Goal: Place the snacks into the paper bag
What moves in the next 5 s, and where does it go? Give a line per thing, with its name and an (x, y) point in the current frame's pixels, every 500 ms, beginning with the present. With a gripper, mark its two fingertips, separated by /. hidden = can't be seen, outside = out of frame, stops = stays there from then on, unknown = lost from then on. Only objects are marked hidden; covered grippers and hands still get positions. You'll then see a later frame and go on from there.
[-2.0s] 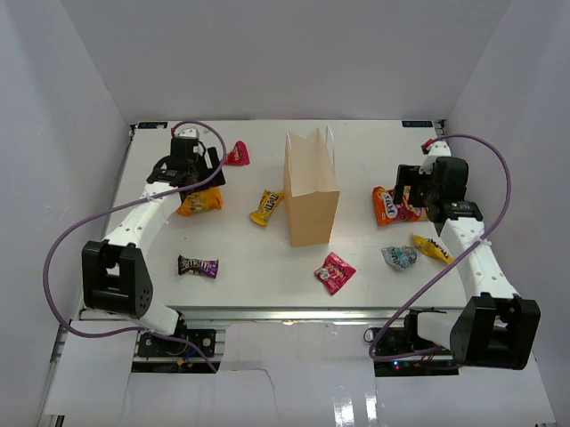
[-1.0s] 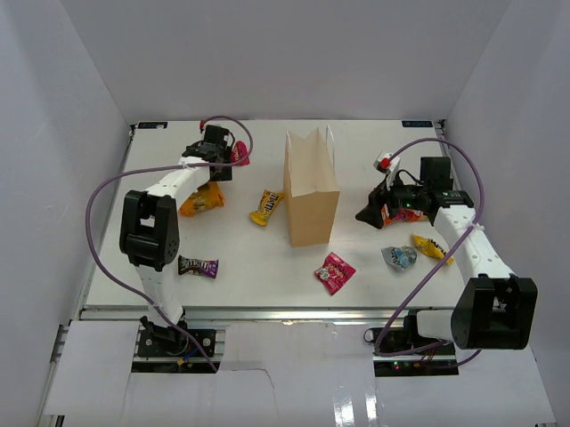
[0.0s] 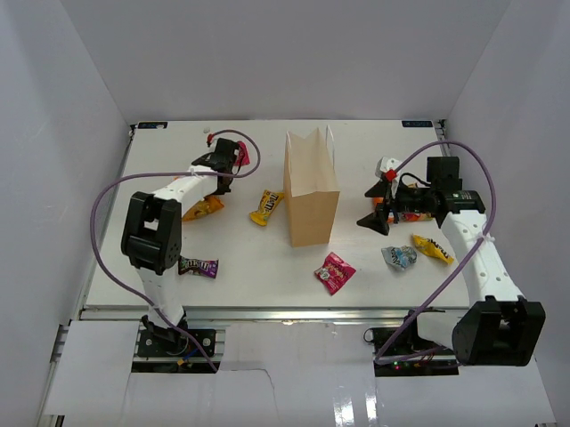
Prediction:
yellow-orange snack bag: (198, 200) (222, 197) (231, 137) (263, 93) (303, 88) (303, 117) (304, 145) (309, 196) (313, 199) stops
brown paper bag: (311, 189) (311, 189) (311, 189) (311, 189) (310, 189) (307, 190) (304, 190) (299, 189) (309, 189) stops
robot's left gripper: (211, 192)/(211, 192) (216, 190)/(216, 190) (218, 160)/(218, 160) (248, 63)/(248, 63) (305, 76)/(305, 76) (303, 108)/(303, 108) (299, 137)/(299, 137) (296, 140)/(309, 134) (263, 114)/(286, 117) (210, 218)/(237, 211) (207, 231)/(233, 222)
robot's right gripper: (357, 221)/(364, 195) (351, 224)/(350, 188) (346, 218)/(349, 183) (350, 209)/(361, 177) (357, 204)/(371, 176) (360, 203)/(376, 176) (361, 206)/(377, 180) (366, 202)/(387, 182) (379, 204)/(402, 195) (367, 207)/(391, 195) (377, 216)/(403, 208)

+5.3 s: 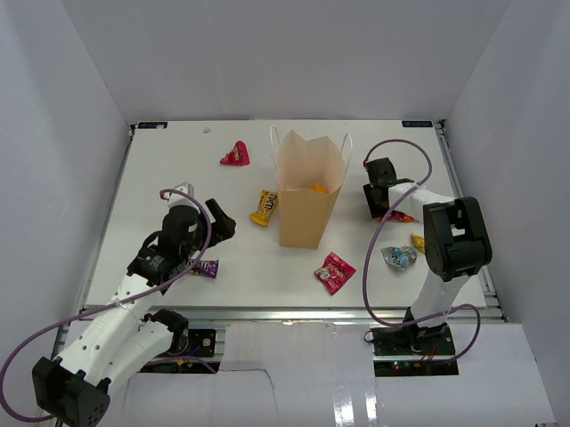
orange and white candy bag: (394, 206) (399, 190) (372, 143) (336, 122) (324, 157) (327, 181) stops
purple-brown M&M's packet: (198, 267) (198, 267) (198, 267) (198, 267) (198, 267) (198, 267) (199, 265) (205, 228) (232, 176) (270, 180) (297, 181)
robot's left gripper: (207, 231)/(233, 222) (208, 232)/(233, 221) (210, 231)/(235, 221) (212, 233)/(236, 221) (214, 251)/(228, 229) (201, 268)/(212, 241) (195, 274)/(203, 255) (201, 245)/(202, 244) (255, 149)/(256, 148) (316, 146)/(317, 146) (313, 139)/(338, 143)
robot's right gripper: (382, 214)/(395, 210) (398, 205)/(399, 205) (384, 141)/(384, 140) (339, 124)/(339, 124) (324, 158)/(331, 150) (338, 152)/(350, 128) (370, 189)/(389, 170) (375, 204)/(395, 187) (376, 210)/(395, 195) (379, 215)/(400, 200) (393, 231)/(419, 220)

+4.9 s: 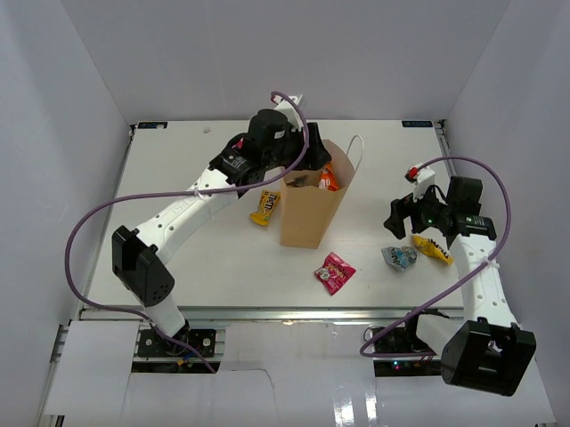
yellow candy packet: (432, 249) (432, 249) (434, 250) (419, 196) (391, 126) (310, 134) (299, 178) (304, 182) stops
yellow M&M's packet: (265, 207) (265, 207) (265, 207) (265, 207) (265, 207) (265, 207) (265, 207) (265, 207) (265, 209) (262, 212) (281, 176)
robot's left gripper: (309, 155)/(331, 157) (279, 146)/(307, 155) (233, 220)/(261, 220) (236, 229)/(263, 226) (241, 235)/(268, 231) (239, 236)/(266, 232) (227, 217)/(252, 211) (246, 203)/(266, 203) (258, 207)/(271, 208) (255, 215)/(258, 215) (244, 185)/(247, 185)
robot's right gripper: (385, 223)/(408, 210) (405, 247)/(430, 232) (420, 247)/(433, 239) (418, 233)/(423, 230) (389, 120)/(395, 113) (307, 133)/(310, 127) (308, 142)/(320, 121) (381, 162)/(398, 146) (384, 199)/(401, 189) (384, 204)/(400, 194) (381, 216)/(397, 206)

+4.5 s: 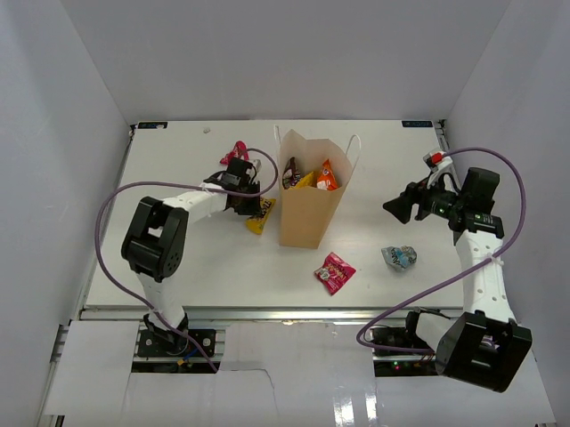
yellow M&M's packet: (260, 215) (279, 179) (298, 142) (312, 158) (310, 181) (310, 183) (310, 183) (310, 183) (310, 183) (310, 185) hidden
silver-blue snack packet: (399, 258) (399, 258) (399, 258) (399, 258) (399, 258) (400, 257) (398, 242) (363, 189) (307, 154) (310, 171) (308, 172)
robot's left gripper: (256, 214)/(260, 214) (244, 190)/(248, 189) (286, 127)/(290, 127) (308, 135)/(321, 135) (286, 129)/(311, 134) (228, 208)/(255, 208) (249, 242)/(271, 242) (268, 262)/(284, 269) (276, 266)/(295, 276) (292, 261)/(315, 276) (317, 252)/(340, 269)
robot's right gripper: (384, 204)/(400, 194) (381, 216)/(397, 206) (381, 219)/(397, 209) (383, 227)/(399, 216) (393, 238)/(409, 226) (398, 256)/(415, 246) (397, 252)/(402, 248) (365, 157)/(369, 148) (311, 147)/(316, 138) (329, 139)/(346, 114) (388, 210)/(407, 198)

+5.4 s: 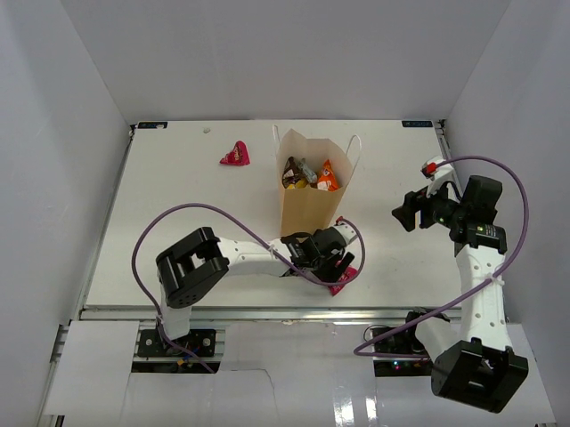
flat pink snack packet: (337, 275) (336, 280) (340, 265) (326, 151) (313, 170) (302, 174) stops
crumpled pink snack packet: (236, 155) (236, 155) (236, 155) hidden hidden (236, 155) (236, 155) (236, 155) (235, 160) (230, 175) (261, 149)
robot's left gripper: (318, 260)/(337, 276) (329, 274)/(333, 278) (326, 263)/(328, 265) (315, 141)/(318, 143) (306, 139)/(321, 143) (238, 105)/(259, 101) (220, 150)/(239, 142) (230, 144)/(248, 142) (231, 155)/(243, 155) (231, 171)/(235, 171) (249, 134)/(253, 136)
robot's right gripper: (393, 211)/(413, 200) (392, 212)/(411, 201) (391, 214)/(411, 203) (391, 217)/(410, 207) (392, 218)/(411, 207) (391, 220)/(410, 209) (389, 223)/(406, 214) stops

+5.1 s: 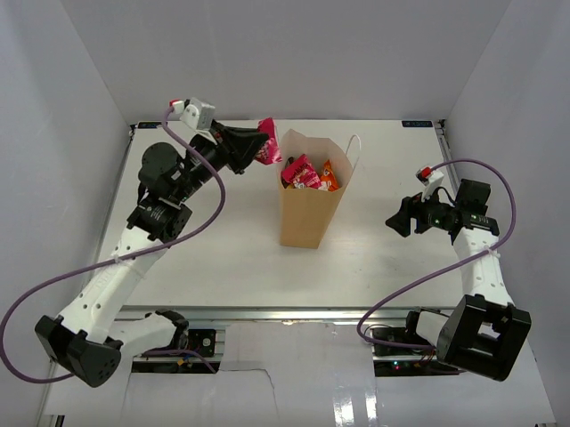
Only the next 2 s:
crumpled pink snack packet: (268, 142) (308, 149) (299, 173) stops
robot's left gripper: (264, 131)/(268, 133) (313, 140)/(317, 142) (305, 122)/(329, 134) (220, 181)/(251, 189) (213, 210)/(243, 212)
robot's right gripper: (386, 221)/(403, 212) (388, 218)/(405, 208) (390, 220)/(411, 209) (410, 201)/(440, 197) (419, 197)/(451, 194)

